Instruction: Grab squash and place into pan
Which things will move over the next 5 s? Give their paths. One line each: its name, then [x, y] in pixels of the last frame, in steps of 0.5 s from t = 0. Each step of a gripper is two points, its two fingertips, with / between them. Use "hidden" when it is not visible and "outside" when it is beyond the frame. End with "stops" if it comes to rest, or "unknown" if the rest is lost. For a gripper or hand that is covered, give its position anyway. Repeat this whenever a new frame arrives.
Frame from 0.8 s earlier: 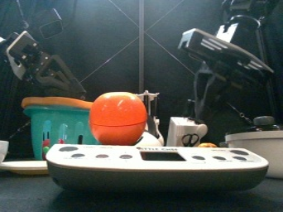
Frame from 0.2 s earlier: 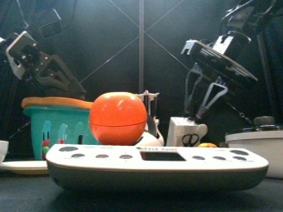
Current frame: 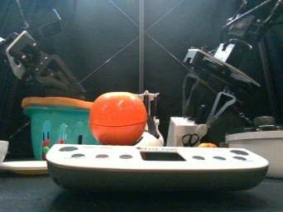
yellow bell pepper: [207, 152] [207, 152] [207, 152] [207, 152] [197, 141] [174, 120] [144, 101] [106, 81] [56, 70] [14, 86] [0, 104]
left gripper: [84, 98]/[82, 100] [84, 94]/[82, 97] [84, 92]/[82, 95] [84, 92]/[82, 96] [84, 92]/[82, 96] [84, 92]/[82, 96] [83, 94]/[81, 97] [79, 89]/[77, 92] [80, 75]/[77, 79] [85, 68]/[83, 73] [85, 69]/[83, 74]
right gripper: [183, 120]/[206, 130] [188, 139]/[214, 144] [191, 152]/[219, 154] [191, 155]/[218, 157] [182, 141]/[206, 146] [160, 116]/[182, 123] [129, 95]/[153, 107] [89, 69]/[117, 88] [35, 51]/[73, 78] [0, 66]/[29, 94] [0, 86]/[10, 113]

